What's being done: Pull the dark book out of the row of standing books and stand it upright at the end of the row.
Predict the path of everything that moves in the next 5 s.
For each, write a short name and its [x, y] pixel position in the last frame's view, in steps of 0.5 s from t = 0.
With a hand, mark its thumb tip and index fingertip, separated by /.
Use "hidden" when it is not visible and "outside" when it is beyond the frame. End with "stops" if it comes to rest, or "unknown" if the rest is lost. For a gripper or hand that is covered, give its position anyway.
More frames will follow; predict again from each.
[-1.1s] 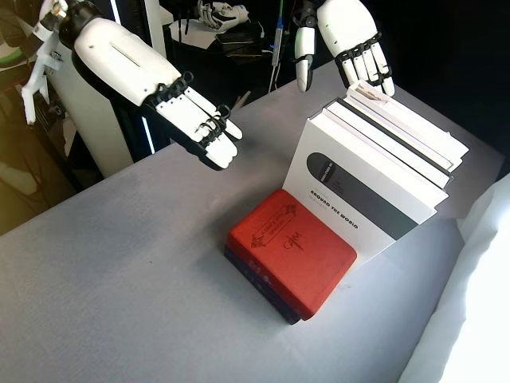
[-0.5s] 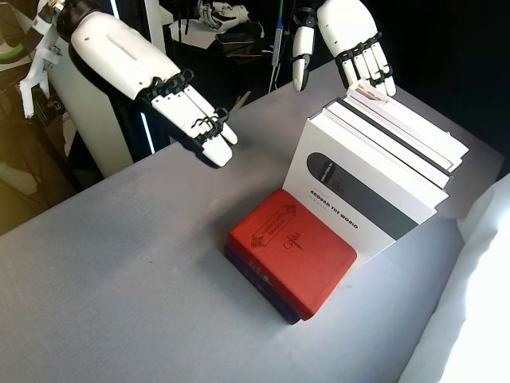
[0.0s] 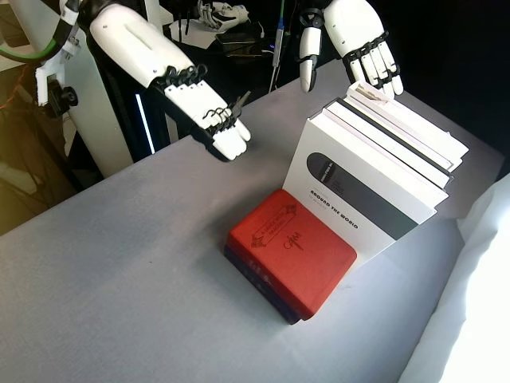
dark hardcover book: [359, 182] [359, 182] [359, 182] [359, 182] [359, 182] [355, 175] [348, 166] [341, 160] [336, 157] [331, 153] [323, 150]
left white robot hand: [190, 118]/[249, 138] [211, 95]/[274, 111] [236, 80]/[301, 92] [267, 86]/[336, 96] [283, 89]/[351, 96] [266, 87]/[337, 89] [252, 84]/[320, 83] [239, 80]/[304, 79] [230, 79]/[294, 78] [224, 76]/[288, 74] [216, 83]/[276, 86]

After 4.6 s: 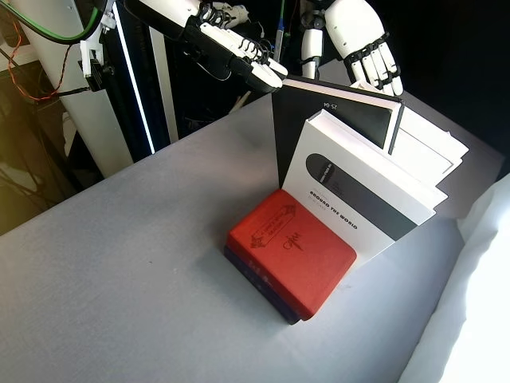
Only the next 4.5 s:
dark hardcover book: [330, 152] [321, 149] [312, 146] [302, 147] [293, 150] [283, 158] [278, 164] stops
left white robot hand: [223, 76]/[287, 73] [215, 85]/[273, 89] [207, 94]/[260, 104] [197, 104]/[246, 116] [190, 113]/[235, 126] [182, 121]/[225, 137] [182, 114]/[227, 131] [187, 99]/[240, 114] [211, 87]/[271, 89] [235, 74]/[302, 64]
right white robot hand: [310, 93]/[365, 96] [310, 93]/[365, 96] [310, 93]/[365, 96] [310, 93]/[365, 96] [310, 93]/[365, 96] [310, 93]/[365, 96] [309, 93]/[364, 96] [307, 93]/[361, 97] [300, 93]/[355, 99] [297, 92]/[351, 100]

